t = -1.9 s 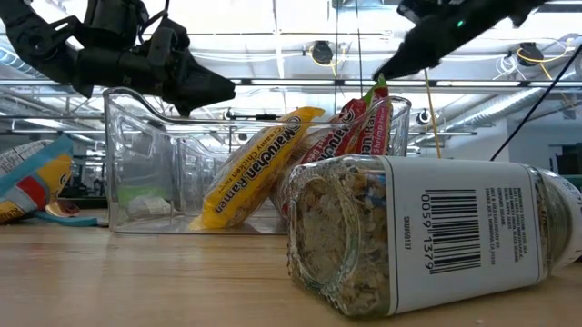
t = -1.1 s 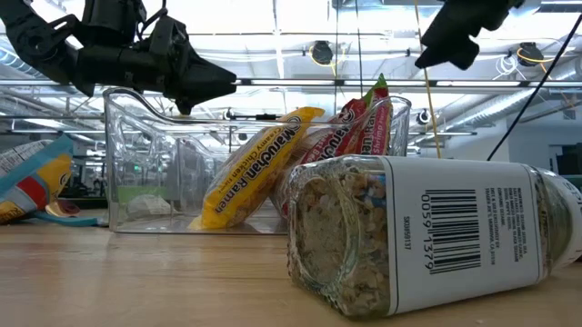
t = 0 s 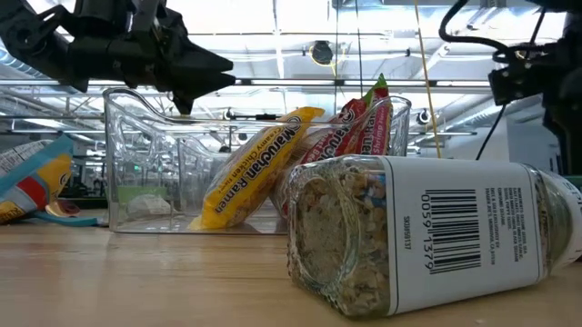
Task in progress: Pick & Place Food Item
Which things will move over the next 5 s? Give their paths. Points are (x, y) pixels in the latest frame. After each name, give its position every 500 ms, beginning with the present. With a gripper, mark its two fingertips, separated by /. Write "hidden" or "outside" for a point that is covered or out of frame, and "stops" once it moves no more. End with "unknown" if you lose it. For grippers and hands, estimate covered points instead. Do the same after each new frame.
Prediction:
metal spoon: hidden hidden hidden hidden hidden (442, 49) hidden hidden hidden (331, 6) (327, 9)
robot's left gripper: (237, 77)/(235, 64) (236, 70)/(232, 56) (236, 70)/(232, 56) (236, 71)/(232, 57) (236, 72)/(233, 58) (236, 67)/(233, 52) outside outside (315, 4)/outside outside outside
robot's right gripper: outside/(575, 180) outside outside outside (518, 146)/(518, 146) (422, 25)/(422, 26) outside outside outside outside outside

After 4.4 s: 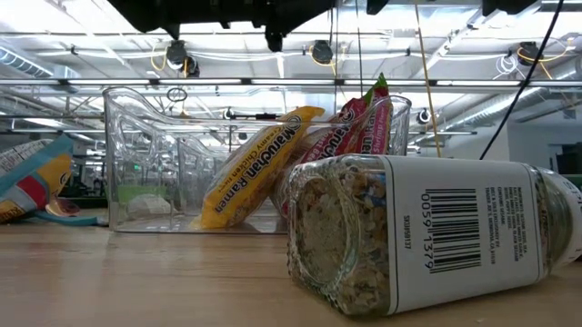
metal spoon: (331, 5) (331, 9) (312, 10) (287, 23) (272, 56) (282, 101) hidden hidden hidden hidden hidden
robot's left gripper: outside (341, 0)/outside outside (301, 15)/(302, 15) (275, 57)/(275, 57) (281, 104)/(281, 104) (278, 151)/(278, 152) (268, 178)/(268, 178) (272, 189)/(272, 189) (273, 194)/(273, 194) (275, 194)/(275, 195)
robot's right gripper: outside outside outside outside outside/(364, 10) (380, 49)/(373, 61) (414, 88)/(404, 99) stops

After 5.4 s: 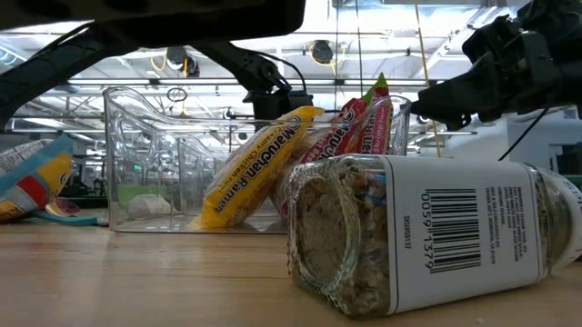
robot's left gripper: (276, 194)/(276, 194) (274, 193)/(274, 195) (263, 141)/(261, 146) (253, 13)/(254, 20) outside (200, 49)/(199, 47) (208, 68)/(207, 61) (159, 59)/(162, 51) (136, 94)/(135, 80) (102, 136)/(102, 125) (82, 148)/(82, 145)

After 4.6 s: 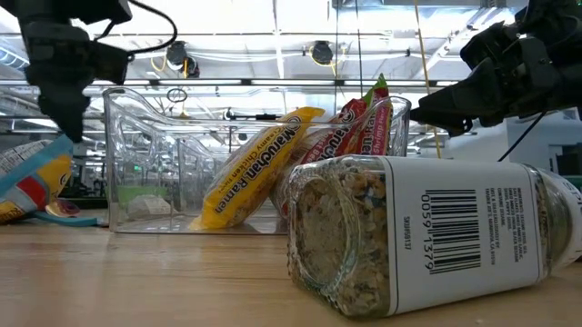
robot's left gripper: (88, 140)/(89, 130) (81, 149)/(81, 146) (71, 154)/(74, 151) (64, 167)/(67, 165) (60, 174)/(62, 172) (82, 143)/(85, 139) (68, 137)/(77, 133) (85, 142)/(81, 139) (151, 118)/(151, 106) (136, 97)/(137, 83) (90, 5)/outside

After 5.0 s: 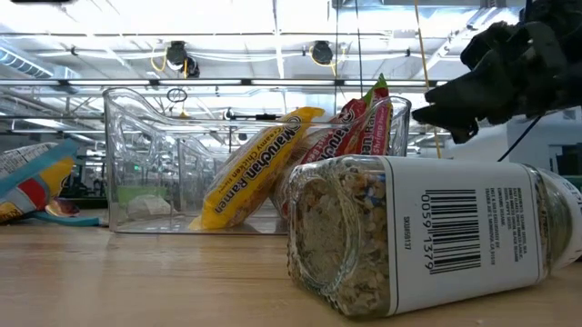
blue and yellow ramen packet: (30, 181) (30, 181) (30, 181) (30, 181) (30, 181) (27, 183) (25, 184) (27, 168) (38, 138) (94, 64) (144, 8)
robot's left gripper: (90, 5)/outside outside (20, 116)/(32, 124) outside/(8, 159) outside/(9, 170) outside/(9, 189) outside/(5, 194) outside/(1, 151) (3, 90)/(4, 91) outside outside
robot's right gripper: (423, 97)/(412, 113) (500, 49)/(467, 78) (530, 79)/(493, 107) (527, 76)/(490, 104) (513, 79)/(480, 105) (510, 80)/(478, 105) (510, 80)/(478, 106) (510, 80)/(478, 106) (511, 79)/(479, 105) (511, 78)/(479, 104) (511, 73)/(477, 97)

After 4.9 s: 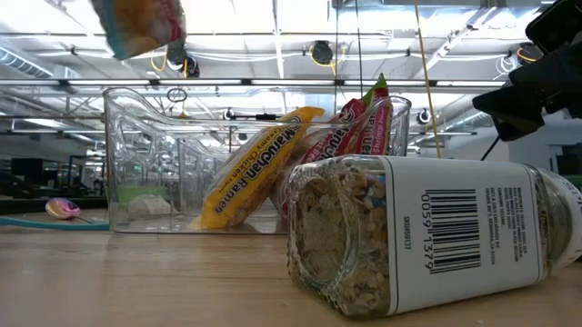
blue and yellow ramen packet: (138, 5) (167, 22) (196, 39) (208, 70) (196, 121) (186, 156) (182, 167) stops
robot's left gripper: outside outside outside (211, 14)/(211, 14) (204, 78)/(205, 78) (206, 105)/(208, 105) (211, 105)/(229, 98) outside outside (211, 53)/(211, 46) (186, 33)/(180, 23)
robot's right gripper: (511, 78)/(478, 102) (508, 36)/(472, 59) (483, 48)/(455, 68) (484, 50)/(456, 69) (484, 50)/(456, 69) (484, 50)/(456, 69) (484, 50)/(456, 69) (484, 54)/(456, 74) (484, 56)/(456, 75) (446, 48)/(430, 65) (408, 72)/(405, 85)

